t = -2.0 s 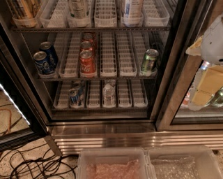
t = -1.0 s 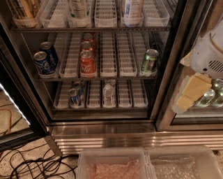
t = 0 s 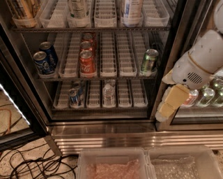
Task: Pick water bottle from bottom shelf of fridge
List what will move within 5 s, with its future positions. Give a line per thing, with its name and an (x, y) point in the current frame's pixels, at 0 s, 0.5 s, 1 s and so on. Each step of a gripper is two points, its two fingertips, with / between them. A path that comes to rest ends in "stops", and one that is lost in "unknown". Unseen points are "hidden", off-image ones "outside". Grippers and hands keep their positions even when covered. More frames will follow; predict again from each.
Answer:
robot gripper: (160, 119)/(163, 80) (150, 128)/(158, 89) (131, 140)/(151, 108) (127, 142)/(149, 112) (124, 141)/(146, 111) (120, 137)/(142, 110) (117, 132)/(138, 108) (112, 132)/(135, 109) (107, 125)/(129, 105) (104, 119)/(125, 102) (103, 118)/(125, 102)

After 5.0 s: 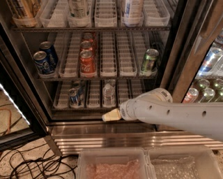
robot gripper: (103, 118)/(125, 102) (100, 112)/(121, 100) (98, 108)/(118, 98) (98, 105)/(117, 97) (96, 104)/(115, 96) (93, 104)/(111, 96) (92, 103)/(110, 95) (93, 101)/(112, 95) (95, 100)/(113, 95) (96, 98)/(115, 95) (98, 97)/(116, 94)

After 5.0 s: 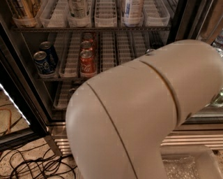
robot gripper: (98, 97)/(116, 94) (98, 97)/(117, 94) (99, 96)/(117, 94) (100, 96)/(117, 94) (102, 96)/(116, 94) (103, 96)/(115, 95) (103, 98)/(115, 96) (104, 98)/(115, 96) (104, 98)/(115, 96) (104, 97)/(116, 95) (106, 97)/(118, 96)

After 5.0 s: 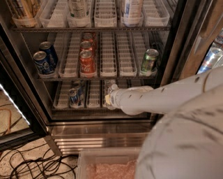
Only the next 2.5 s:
clear plastic water bottle: (113, 98) (113, 102) (112, 107) (110, 116) (107, 133) (105, 144)
robot gripper: (106, 97)/(118, 96) (107, 101)/(119, 99) (106, 105)/(118, 104) (104, 113)/(116, 112) (101, 129)/(114, 127) (99, 140)/(112, 138)

